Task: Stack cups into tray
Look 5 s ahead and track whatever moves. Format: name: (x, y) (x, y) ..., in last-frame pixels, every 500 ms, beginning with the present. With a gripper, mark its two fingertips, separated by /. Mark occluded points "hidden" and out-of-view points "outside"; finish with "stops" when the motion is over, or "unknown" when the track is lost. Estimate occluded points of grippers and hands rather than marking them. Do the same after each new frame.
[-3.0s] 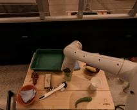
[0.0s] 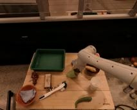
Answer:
translucent green cup: (73, 73) (70, 73) (68, 73) (67, 73) (64, 72) (64, 73) (63, 74) stops
robot's right gripper: (76, 71)/(75, 71) (72, 72)/(71, 71) (70, 71)/(69, 70) (68, 71)/(67, 70) (64, 72)/(63, 72) (65, 74)/(60, 73) (69, 74)/(55, 74) (69, 74)/(55, 74) (69, 74)/(55, 74) (69, 75)/(56, 75) (67, 76)/(59, 76)

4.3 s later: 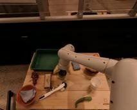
translucent green cup: (62, 75) (62, 75) (63, 74) (63, 73) (64, 73) (63, 72) (63, 72) (63, 70) (62, 69) (59, 65) (58, 61)
robot's right gripper: (69, 75)/(55, 74) (69, 76)/(57, 75) (64, 76)/(62, 76) (64, 76)/(63, 76) (64, 75)/(63, 75) (64, 74)/(63, 74) (64, 74)/(63, 74) (63, 72)/(62, 72) (62, 70)/(61, 70) (59, 66)/(58, 66) (57, 62)/(57, 62)

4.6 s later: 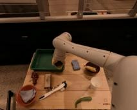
translucent green cup: (59, 65) (57, 60) (56, 60) (55, 61) (55, 61) (54, 61) stops
robot's right gripper: (59, 65)/(58, 65) (57, 61)/(56, 61) (56, 61)/(55, 61) (56, 63)/(54, 63) (60, 63)/(50, 62) (61, 63)/(48, 62) (60, 63)/(48, 61) (60, 61)/(47, 60) (60, 58)/(46, 56) stops

